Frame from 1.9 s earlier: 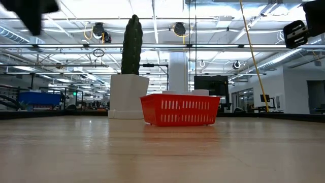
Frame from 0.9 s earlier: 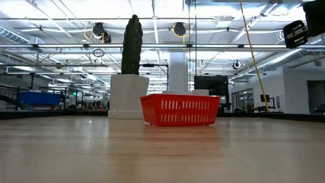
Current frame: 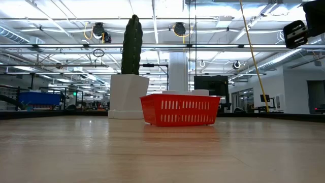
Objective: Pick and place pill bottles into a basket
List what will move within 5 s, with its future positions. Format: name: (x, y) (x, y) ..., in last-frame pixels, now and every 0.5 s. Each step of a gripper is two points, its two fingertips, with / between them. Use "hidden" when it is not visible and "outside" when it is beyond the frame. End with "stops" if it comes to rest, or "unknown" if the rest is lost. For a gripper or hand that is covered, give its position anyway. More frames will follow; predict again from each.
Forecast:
white pill bottle: hidden hidden hidden hidden hidden hidden (139, 59) (152, 63) (168, 69) (179, 74) (179, 91)
robot's left gripper: outside outside outside outside outside (60, 73)/(49, 68) (131, 62)/(130, 54) (162, 39)/(163, 32) (177, 61)/(179, 56) (178, 65)/(180, 60) (180, 82)/(181, 79)

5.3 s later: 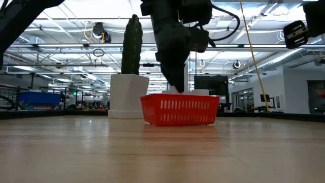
robot's left gripper: (179, 94)/(180, 92) (180, 95)/(181, 94) (176, 83)/(177, 81) (161, 37)/(161, 36) outside (85, 1)/outside (63, 21)/(61, 19) (54, 31)/(51, 29) stops
robot's right gripper: (308, 4)/(308, 4) (308, 5)/(308, 5) (308, 5)/(308, 5) (308, 6)/(308, 6) (307, 6)/(307, 6) outside (273, 10)/(273, 10) outside/(281, 0) outside outside outside

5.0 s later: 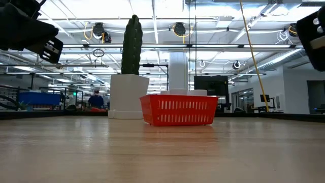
white pill bottle: hidden hidden hidden hidden hidden hidden hidden (205, 55) (153, 56) (146, 65) (146, 100)
robot's left gripper: (55, 31)/(52, 29) (55, 32)/(52, 30) (56, 35)/(53, 33) (56, 36)/(53, 34) (56, 38)/(53, 36) (56, 40)/(53, 38) stops
robot's right gripper: outside outside outside outside outside outside outside (180, 36)/(175, 44) (149, 50)/(150, 53) (143, 50)/(143, 58) (141, 81)/(142, 86)

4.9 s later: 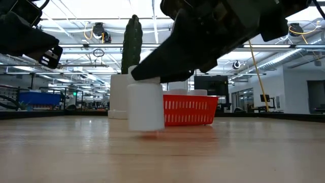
white pill bottle: (145, 99) (148, 106) (151, 106) (151, 106) (151, 106) (151, 106) (151, 106) (153, 106) (155, 105) (155, 100) (151, 72)
robot's left gripper: (56, 42)/(53, 40) (56, 42)/(53, 40) (56, 43)/(53, 41) (56, 43)/(53, 41) (56, 43)/(53, 41) (56, 44)/(53, 43) (56, 45)/(52, 44) (56, 45)/(52, 44) (55, 45)/(52, 44) (55, 49)/(52, 47) (55, 49)/(52, 48)
robot's right gripper: (141, 76)/(141, 82) (147, 84)/(145, 90) (176, 57)/(166, 71) (171, 37)/(161, 56) (166, 50)/(155, 67) (166, 73)/(155, 86) (156, 63)/(146, 77) (155, 67)/(148, 76) (160, 63)/(148, 74) (161, 86)/(148, 93) (154, 72)/(145, 80)

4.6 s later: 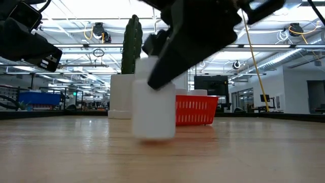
white pill bottle: (154, 99) (150, 66) (151, 59) (158, 85) (158, 87) (160, 89) (162, 96) (163, 102) (163, 106) stops
robot's left gripper: (55, 50)/(52, 48) (55, 49)/(52, 48) (55, 49)/(52, 47) (55, 49)/(52, 47) (55, 49)/(52, 48) (55, 49)/(52, 48) (55, 49)/(52, 48) (55, 49)/(52, 48) (55, 49)/(52, 47) (55, 50)/(55, 50) (65, 46)/(65, 46)
robot's right gripper: (158, 80)/(146, 88) (152, 59)/(144, 67) (152, 52)/(150, 55) (159, 78)/(158, 78) (158, 79)/(157, 80) (158, 79)/(157, 81) (161, 88)/(161, 89) (161, 86)/(160, 89) (162, 63)/(160, 68) (206, 30)/(206, 30) (253, 7)/(253, 7)

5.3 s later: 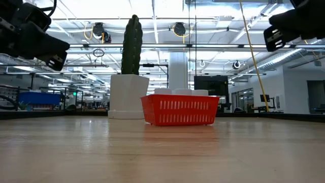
robot's left gripper: (68, 47)/(68, 47) (75, 48)/(74, 48) (75, 50)/(74, 49) stops
robot's right gripper: (271, 15)/(271, 15) (280, 28)/(280, 28) (285, 36)/(285, 36) stops

